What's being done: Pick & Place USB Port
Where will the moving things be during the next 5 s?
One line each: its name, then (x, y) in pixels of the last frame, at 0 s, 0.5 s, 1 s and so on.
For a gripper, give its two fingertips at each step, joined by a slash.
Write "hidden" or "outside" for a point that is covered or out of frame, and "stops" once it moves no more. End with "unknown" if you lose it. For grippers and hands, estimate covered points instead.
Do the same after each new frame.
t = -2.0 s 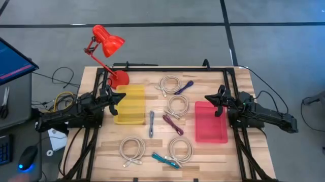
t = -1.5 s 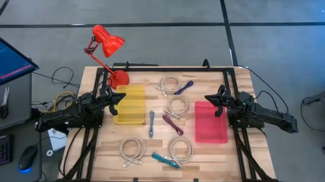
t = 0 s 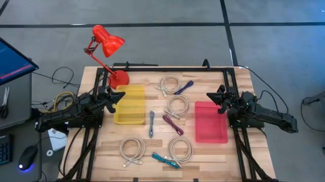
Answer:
robot's left gripper: (125, 93)/(125, 93) (125, 93)/(125, 93) (127, 94)/(127, 94) (137, 102)/(137, 102) (135, 104)/(135, 104) stops
robot's right gripper: (207, 94)/(207, 94) (207, 93)/(207, 93) (207, 93)/(207, 93) (206, 93)/(206, 93) (199, 94)/(199, 94) (190, 93)/(190, 93) (191, 83)/(191, 83) (192, 76)/(192, 76) (194, 82)/(194, 82) (189, 84)/(189, 82) (186, 84)/(186, 80)

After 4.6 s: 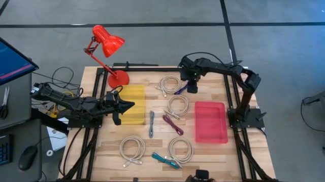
navy blue bundled cable: (184, 87) (184, 87) (184, 87) (184, 87) (184, 86) (184, 83) (185, 80) (190, 75) (197, 76) (203, 88) (205, 104)
coiled white cable: (170, 85) (170, 85) (170, 85) (170, 85) (169, 84) (167, 82) (166, 80) stops
robot's right gripper: (189, 85)/(189, 82) (186, 85)/(187, 81) (186, 87)/(186, 83) (185, 88)/(186, 84) (185, 87)/(185, 85) (185, 86)/(185, 86) (189, 81)/(189, 81) (193, 75)/(193, 75) (204, 79)/(204, 79) (209, 93)/(209, 93) (211, 108)/(211, 108)

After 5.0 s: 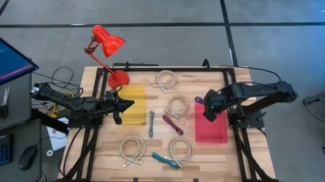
navy blue bundled cable: (205, 104) (204, 117) (207, 122) (207, 125) (207, 128) stops
coiled white cable: (177, 106) (177, 106) (177, 106) (177, 106) (177, 106) (177, 106) (177, 106) (177, 106) (177, 107) (178, 111) (169, 103)
robot's right gripper: (211, 108)/(211, 108) (208, 122)/(208, 122) (210, 127)/(210, 127) (209, 129)/(209, 128) (206, 131)/(208, 129) (195, 119)/(196, 117) (189, 100)/(191, 99) (184, 99)/(189, 96) (182, 105)/(187, 101) (183, 103)/(183, 103) (174, 94)/(174, 94)

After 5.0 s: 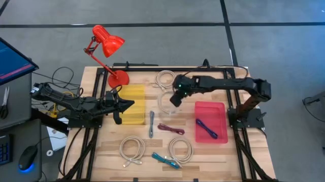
coiled white cable: (169, 103) (156, 95) (152, 98) (148, 102) (150, 107) (149, 106) (147, 104) (145, 103) (142, 100) (138, 98) (132, 99)
robot's left gripper: (135, 102)/(135, 102) (135, 98)/(135, 99) (136, 97)/(136, 100) (136, 97)/(136, 99) (136, 97)/(136, 99) (136, 97)/(136, 99) (136, 98)/(136, 100) (136, 98)/(136, 99) (136, 97)/(136, 97) (131, 94)/(131, 94) (124, 94)/(124, 94)
robot's right gripper: (174, 94)/(174, 94) (162, 84)/(162, 84) (153, 83)/(153, 83) (153, 90)/(153, 90) (152, 96)/(152, 96) (153, 92)/(153, 92) (149, 90)/(149, 90) (149, 88)/(149, 88) (154, 90)/(155, 85) (170, 85)/(172, 79) (179, 81)/(180, 76)

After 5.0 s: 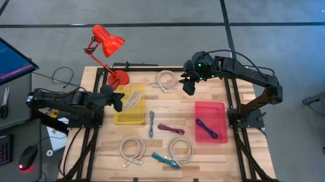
robot's left gripper: (124, 94)/(124, 94) (125, 97)/(126, 98) (128, 98)/(131, 101) (142, 98)/(143, 101) (138, 99)/(138, 102) (136, 99)/(136, 102) stops
robot's right gripper: (179, 81)/(180, 76) (178, 80)/(180, 75) (178, 80)/(180, 75) (174, 82)/(175, 78) (168, 89)/(168, 85) (170, 106)/(170, 102) (174, 122)/(174, 118) (171, 124)/(173, 119) (172, 129)/(173, 125) (171, 135)/(173, 130) (171, 133)/(173, 129)

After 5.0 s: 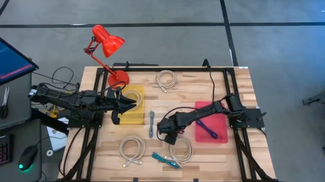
maroon bundled cable: (171, 129) (173, 127) (177, 121) (190, 108) (200, 113) (206, 122) (206, 123) stops
robot's right gripper: (171, 133)/(173, 129) (174, 129)/(175, 129) (173, 124)/(173, 124) (191, 111)/(191, 111) (204, 116)/(204, 116) (208, 125)/(208, 125) (208, 126)/(208, 126) (207, 127)/(209, 125) (200, 126)/(202, 123) (182, 109)/(185, 107) (182, 115)/(184, 112)

